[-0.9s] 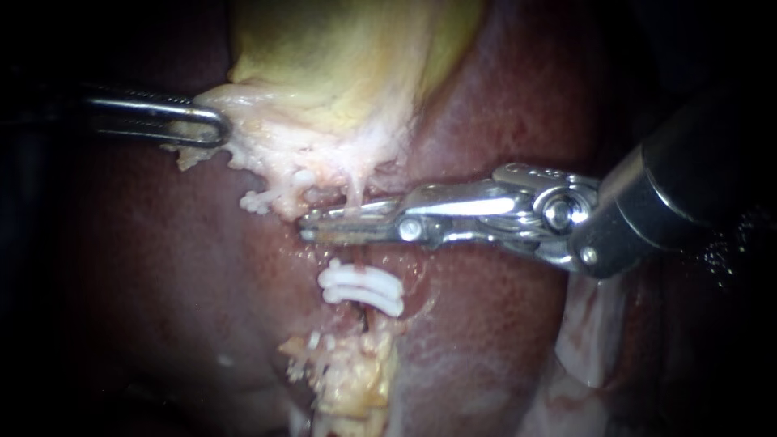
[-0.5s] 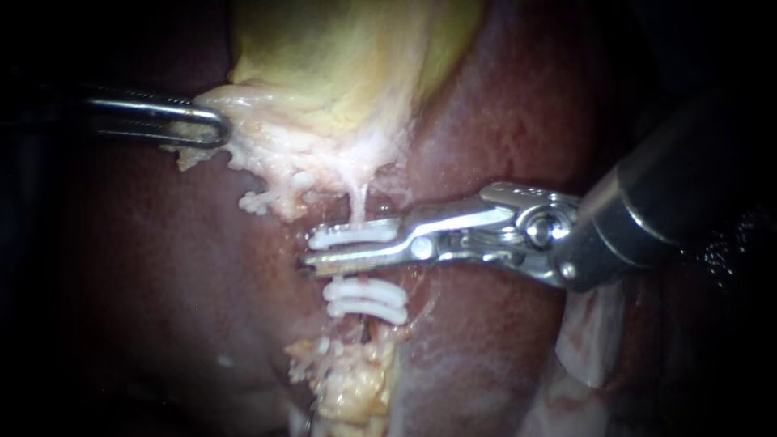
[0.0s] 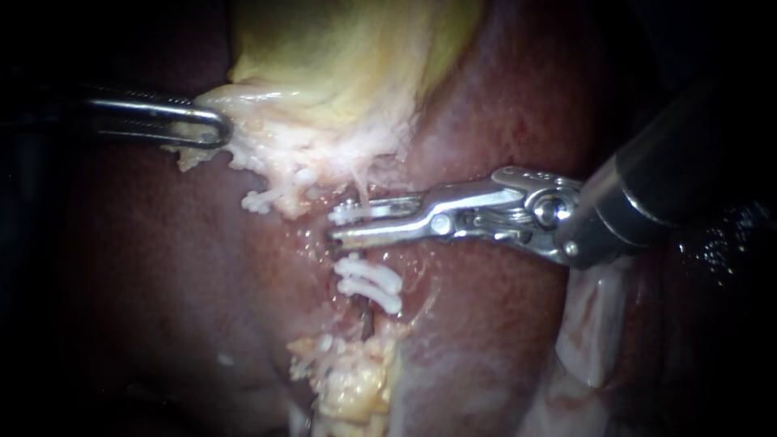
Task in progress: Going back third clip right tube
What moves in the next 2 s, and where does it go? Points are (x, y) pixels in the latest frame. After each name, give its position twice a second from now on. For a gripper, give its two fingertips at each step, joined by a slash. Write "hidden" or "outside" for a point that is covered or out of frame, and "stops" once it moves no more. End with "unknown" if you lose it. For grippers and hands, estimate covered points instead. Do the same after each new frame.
white surgical clip: (358, 214) (365, 212) (362, 212) (363, 211) (379, 213)
left gripper: (229, 126)/(227, 136) (229, 126)/(227, 136) (228, 127)/(225, 137) (231, 127)/(229, 137) (258, 138)/(255, 147)
right gripper: (333, 211)/(333, 240) (364, 208)/(362, 254) (415, 202)/(413, 268) (451, 204)/(449, 280) (462, 208)/(462, 286)

